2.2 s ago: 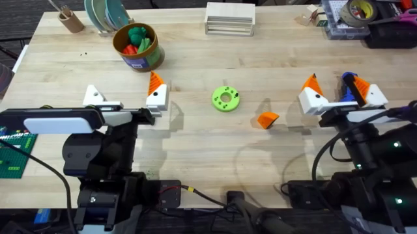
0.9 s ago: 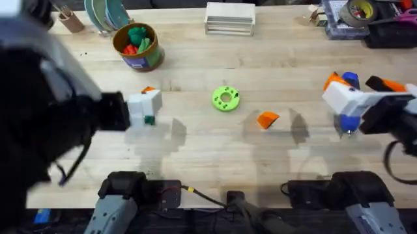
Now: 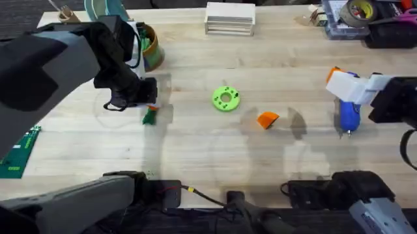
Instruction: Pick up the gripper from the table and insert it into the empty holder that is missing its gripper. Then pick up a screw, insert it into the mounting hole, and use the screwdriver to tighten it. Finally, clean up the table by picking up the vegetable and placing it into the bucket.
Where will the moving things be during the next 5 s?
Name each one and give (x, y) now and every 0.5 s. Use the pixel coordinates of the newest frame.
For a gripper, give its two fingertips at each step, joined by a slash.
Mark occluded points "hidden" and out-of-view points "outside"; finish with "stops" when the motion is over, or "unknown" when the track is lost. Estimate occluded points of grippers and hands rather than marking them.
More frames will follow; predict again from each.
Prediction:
left gripper: (104, 98)/(154, 109) (98, 88)/(153, 99) (89, 66)/(158, 73) (83, 38)/(166, 34) (73, 11)/(164, 9) (82, 5)/(171, 6) (98, 28)/(183, 32) (113, 48)/(187, 54) (128, 69)/(192, 75) (138, 82)/(196, 90) (142, 82)/(199, 92)

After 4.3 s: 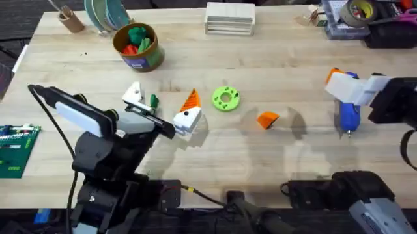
left gripper: (137, 82)/(194, 88) (141, 82)/(198, 91) (145, 81)/(201, 94) (149, 81)/(205, 97) (177, 92)/(223, 129) (185, 96)/(227, 138) stops
right gripper: (335, 68)/(371, 75) (335, 68)/(371, 75) (335, 68)/(371, 75) (335, 68)/(371, 75) (335, 68)/(371, 75) (322, 83)/(355, 87) (293, 105)/(321, 103) (274, 124)/(296, 112) (256, 126)/(280, 113) (258, 127)/(278, 115) (258, 126)/(274, 115)

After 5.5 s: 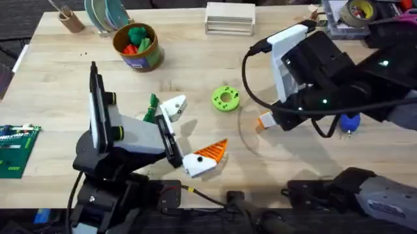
orange gripper finger piece: (267, 120) (268, 118) (278, 88) (245, 76) (211, 93) (193, 112) (188, 115) (189, 112) (191, 108) (193, 103) (187, 102)
left gripper: (185, 96)/(227, 138) (185, 96)/(227, 138) (185, 96)/(227, 138) (185, 96)/(227, 138) (185, 96)/(227, 138) (185, 96)/(227, 138) (182, 94)/(226, 135) (181, 94)/(225, 134) (181, 94)/(225, 134) (181, 94)/(225, 135) (177, 91)/(223, 129)
right gripper: (259, 124)/(268, 117) (261, 121)/(270, 115) (272, 89)/(279, 85) (240, 77)/(246, 74) (208, 95)/(213, 95) (192, 111)/(197, 114) (186, 114)/(192, 118) (187, 111)/(193, 115) (189, 107)/(195, 111) (192, 103)/(197, 107) (186, 101)/(191, 106)

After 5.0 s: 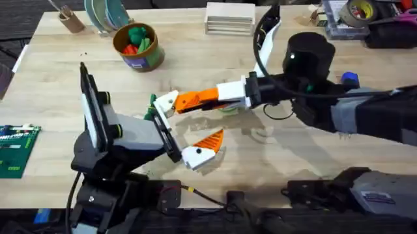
orange gripper finger piece: (187, 102) (182, 105) (181, 104) (179, 102) (177, 100) (175, 98) (171, 96) (169, 95) (178, 102) stops
left gripper: (177, 91)/(223, 129) (179, 92)/(223, 130) (177, 90)/(223, 128) (175, 89)/(222, 126) (173, 88)/(221, 124) (171, 87)/(219, 121) (166, 84)/(217, 115) (164, 84)/(216, 114) (176, 90)/(222, 128) stops
right gripper: (186, 101)/(191, 106) (182, 105)/(187, 109) (180, 102)/(185, 106) (177, 99)/(183, 104) (175, 96)/(180, 101) (172, 92)/(178, 98) (168, 89)/(174, 96) (166, 89)/(171, 96) (173, 96)/(179, 103) (169, 96)/(175, 102) (169, 97)/(176, 104)

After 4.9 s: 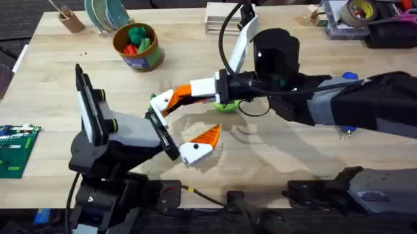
orange gripper finger piece: (175, 101) (185, 108) (188, 110) (191, 111) stops
left gripper: (173, 90)/(220, 124) (184, 98)/(226, 140) (194, 102)/(227, 144) (204, 107)/(228, 147) (214, 112)/(229, 150) stops
right gripper: (168, 96)/(175, 103) (174, 102)/(180, 109) (191, 90)/(202, 94) (207, 79)/(224, 80) (224, 67)/(246, 66) (225, 84)/(246, 79) (226, 102)/(246, 92) (224, 106)/(243, 94) (225, 103)/(240, 93) (229, 99)/(239, 93) (232, 98)/(238, 93)

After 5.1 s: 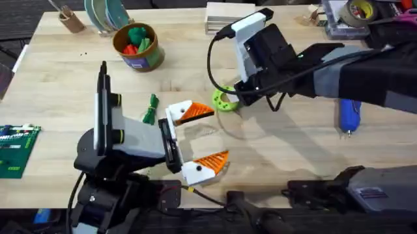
green ring screw holder: (225, 98) (225, 96) (225, 94) (232, 95) (235, 96) stops
right gripper: (232, 98)/(238, 94) (233, 96)/(238, 92) (233, 95)/(238, 91) (240, 97)/(244, 94) (242, 99)/(246, 96) (242, 99)/(246, 96) (243, 98)/(247, 95) (244, 87)/(248, 83) (235, 72)/(239, 69) (213, 80)/(217, 77) (188, 103)/(192, 100)

